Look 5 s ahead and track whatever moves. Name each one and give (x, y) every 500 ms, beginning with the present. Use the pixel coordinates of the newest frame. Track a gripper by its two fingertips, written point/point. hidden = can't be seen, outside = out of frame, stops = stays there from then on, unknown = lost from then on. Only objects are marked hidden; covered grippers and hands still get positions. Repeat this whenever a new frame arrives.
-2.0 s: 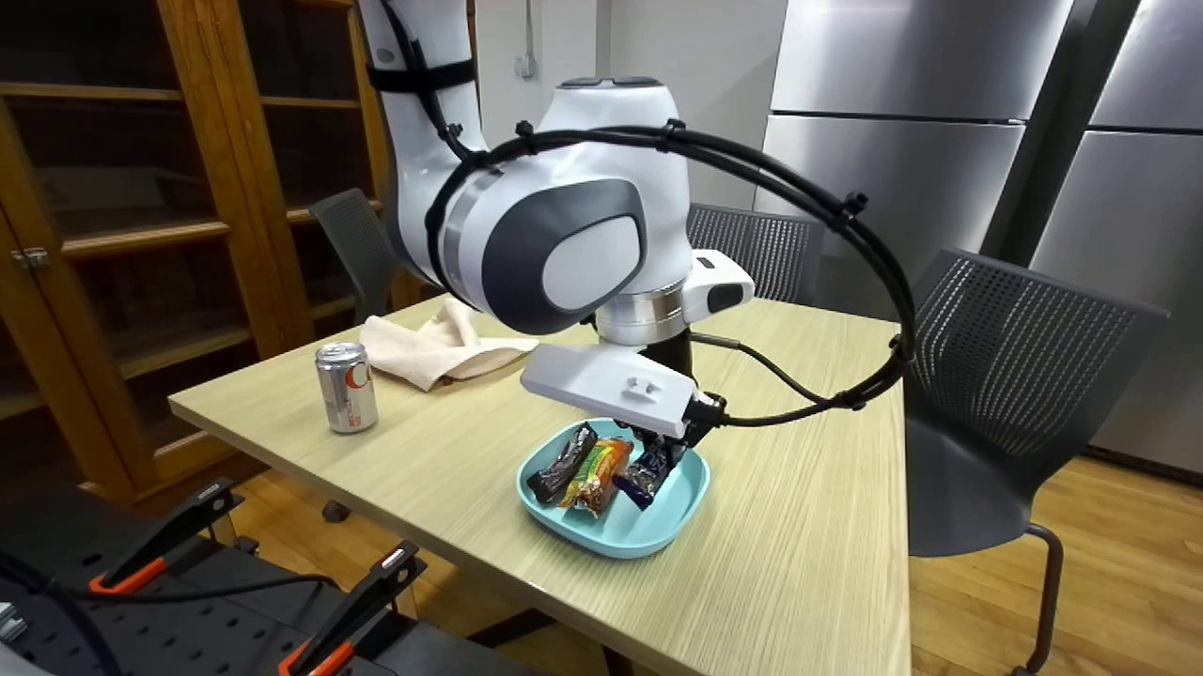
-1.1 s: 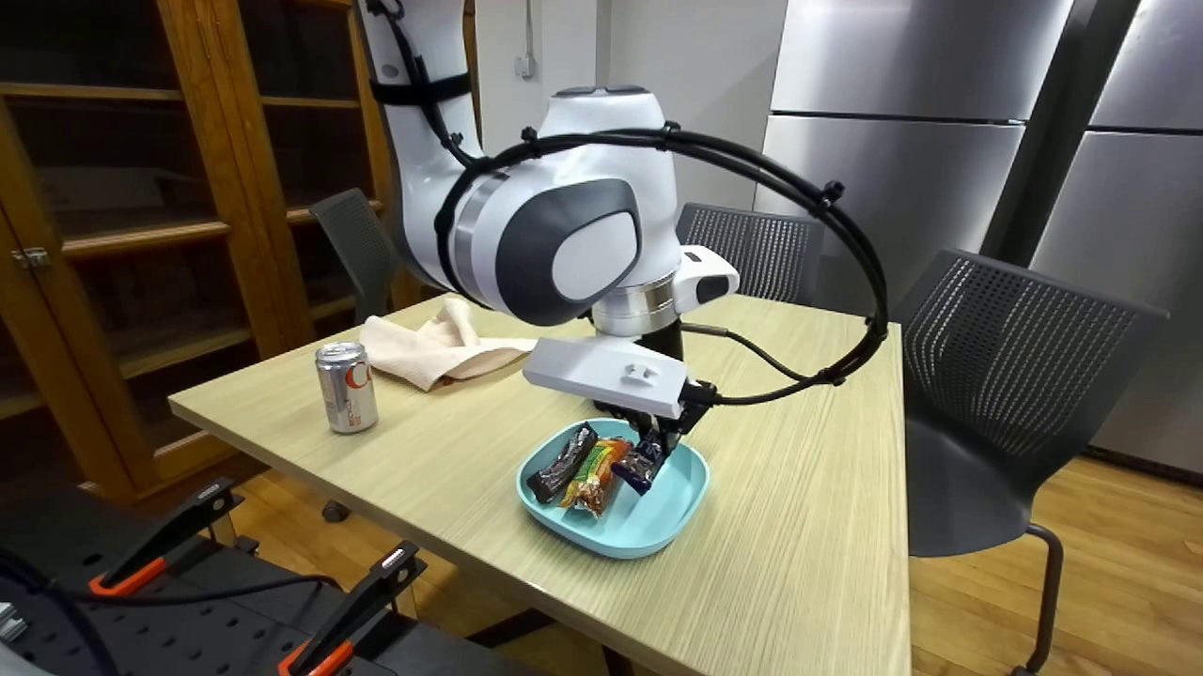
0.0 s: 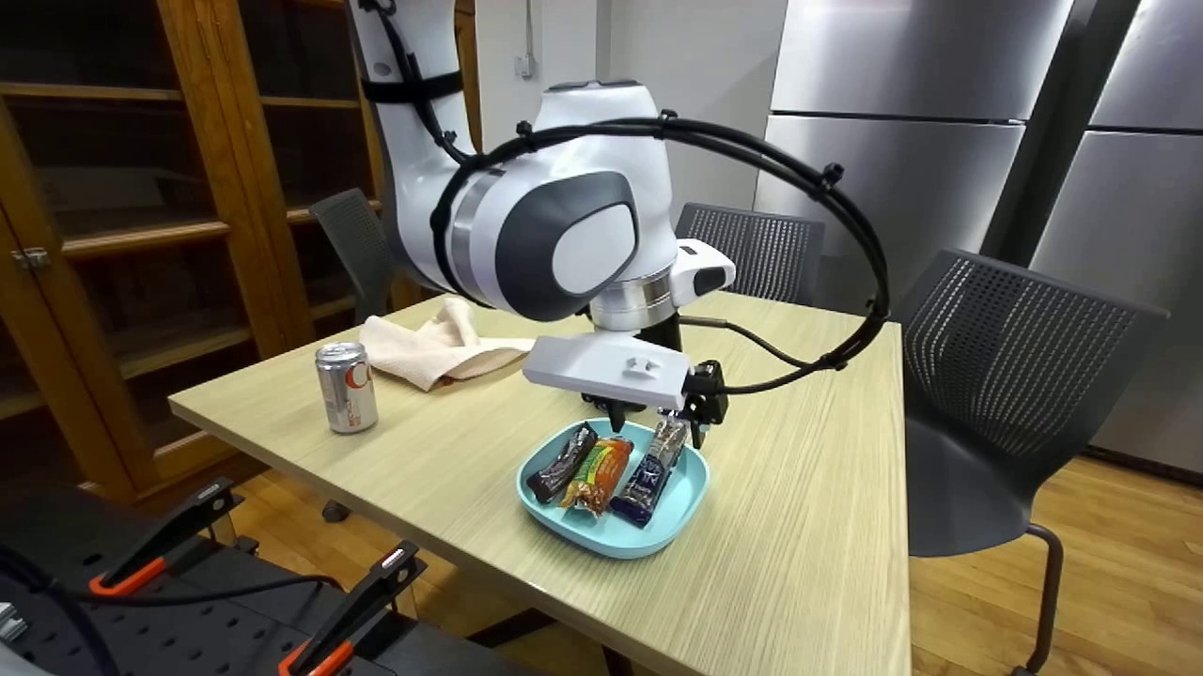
gripper: (695, 442)/(620, 431) (672, 395)/(598, 392) (615, 349)/(545, 356) (587, 341)/(519, 349) (587, 342)/(519, 350) (565, 317)/(502, 330) (539, 314)/(484, 333) (500, 327)/(455, 354) (477, 338)/(440, 369) (480, 341)/(452, 372) (482, 344)/(458, 376)

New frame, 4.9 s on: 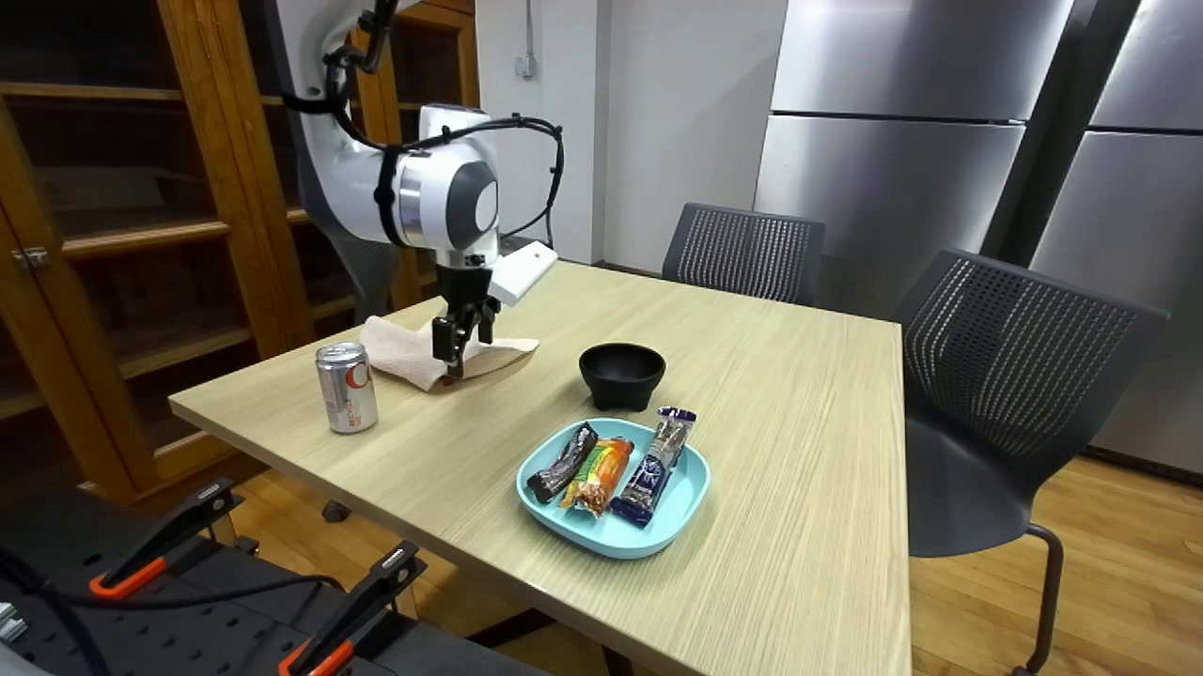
pale pink towel: (440, 346) (440, 347) (441, 347) (444, 345) (450, 340) (453, 338) (454, 341) (461, 348) (464, 359) (470, 363) (479, 364)
gripper: (482, 344)/(457, 375) (483, 346)/(460, 376) (477, 358)/(468, 370) (476, 362)/(475, 362) (488, 323)/(488, 324) (490, 307)/(489, 308) (484, 314)/(483, 315) (501, 309)/(500, 310) (490, 334)/(489, 334) (497, 340)/(495, 340) (515, 331)/(513, 332)

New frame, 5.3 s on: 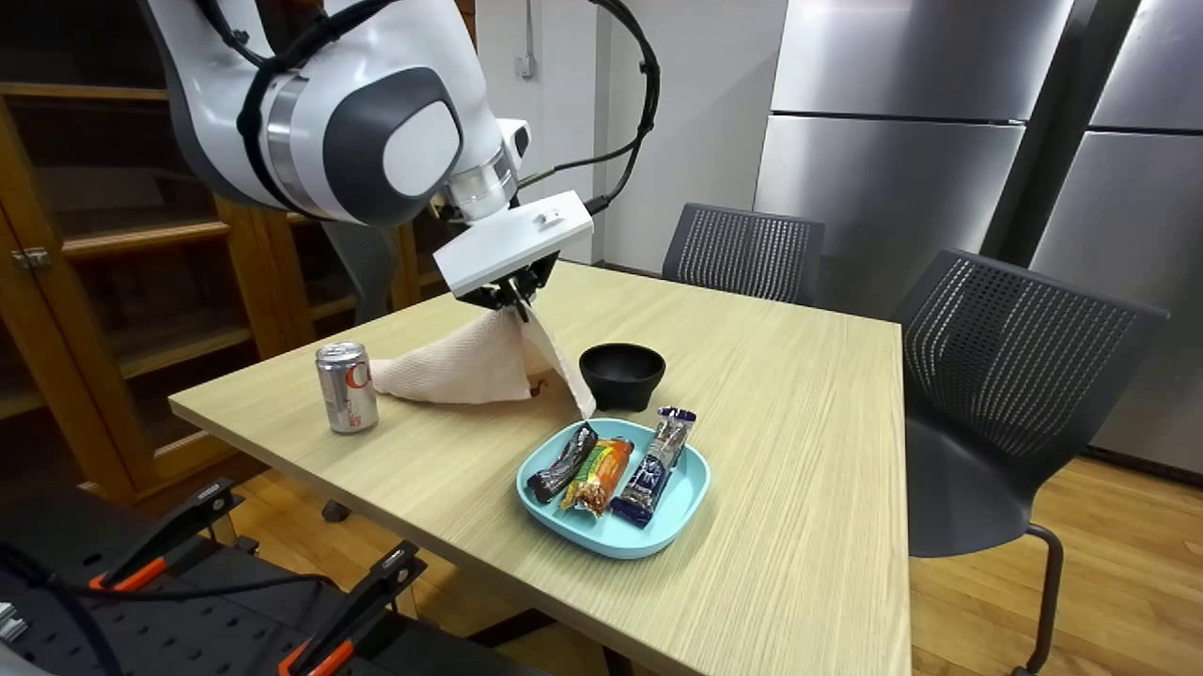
pale pink towel: (485, 364) (490, 355) (494, 348) (497, 347) (501, 355) (508, 371) (518, 381) (539, 386) (562, 390) (574, 397) (588, 408)
gripper: (526, 315)/(524, 316) (536, 288)/(535, 288) (547, 268)/(545, 269) (554, 265)/(552, 266) (563, 272)/(561, 273) (575, 297)/(573, 298) (590, 308)/(588, 309) (613, 300)/(611, 301) (634, 286)/(632, 287) (653, 291)/(651, 291) (681, 303)/(679, 304)

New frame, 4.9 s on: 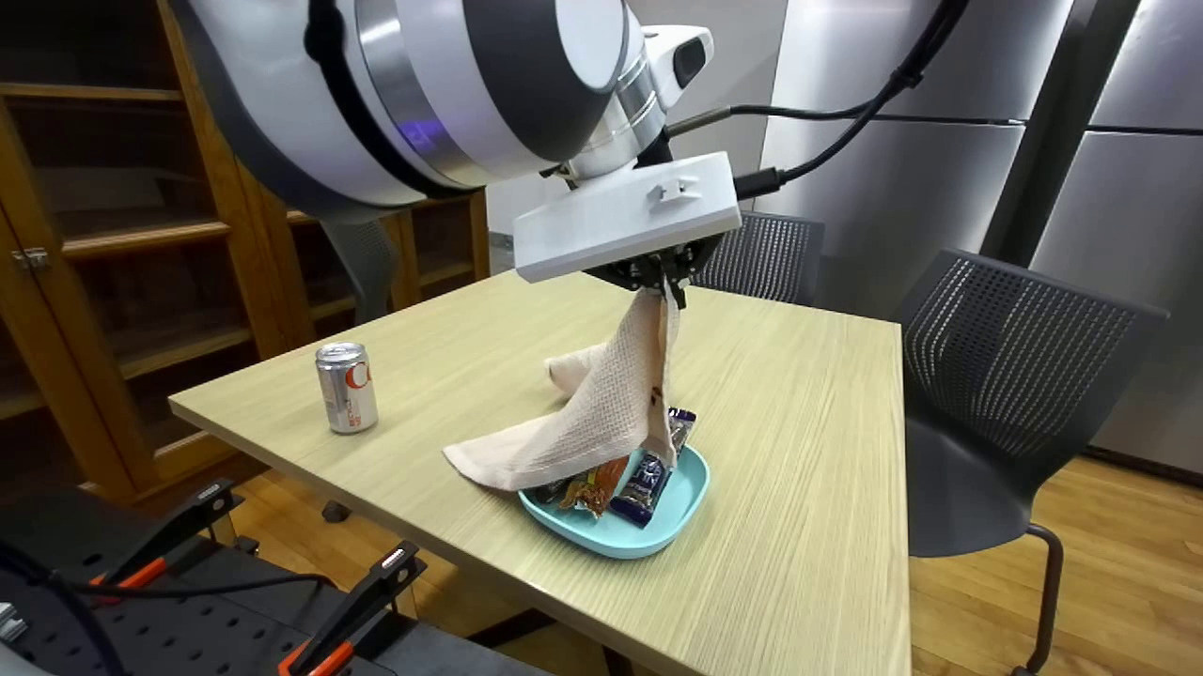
pale pink towel: (586, 407) (599, 411) (610, 414) (616, 422) (630, 433) (635, 445) (632, 456) (628, 462) (644, 474) (652, 484) (652, 484)
gripper: (677, 302)/(675, 303) (703, 302)/(700, 303) (718, 303)/(716, 303) (735, 319)/(732, 319) (759, 349)/(757, 349) (773, 369)/(771, 369) (757, 398)/(755, 398) (753, 405)/(751, 405) (774, 398)/(720, 403) (761, 361)/(671, 370) (709, 348)/(622, 351)

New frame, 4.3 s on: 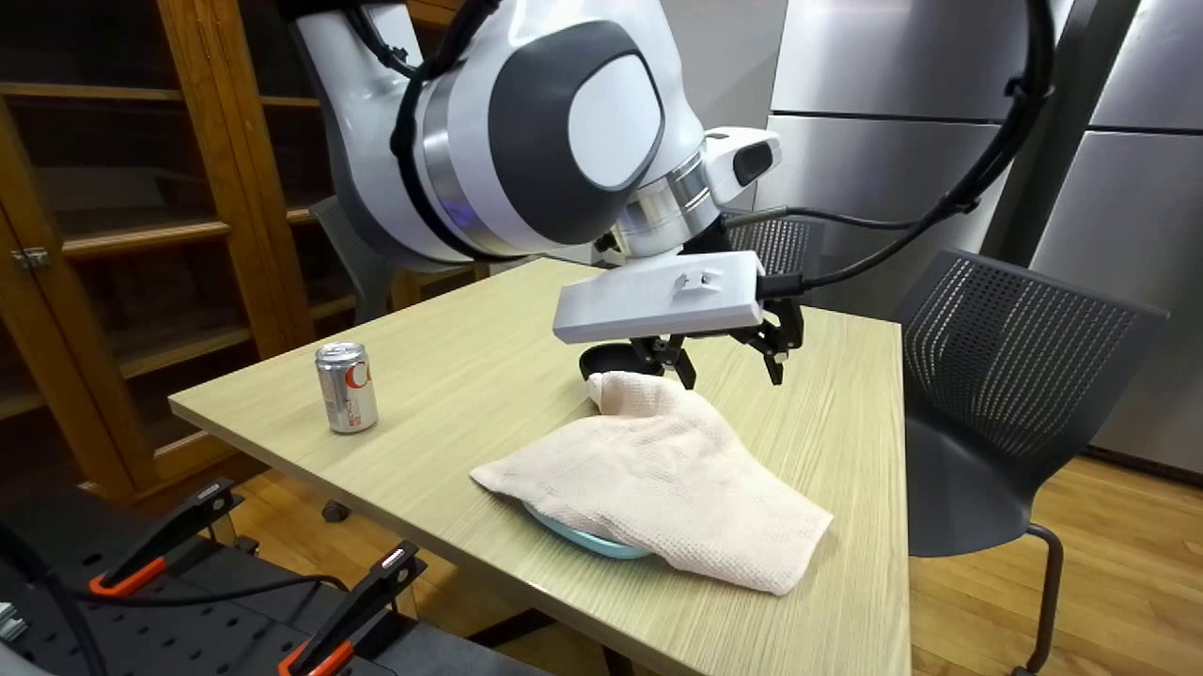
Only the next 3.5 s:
gripper: (774, 377)/(695, 386) (736, 353)/(647, 359) (677, 328)/(592, 329) (639, 332)/(554, 322) stops

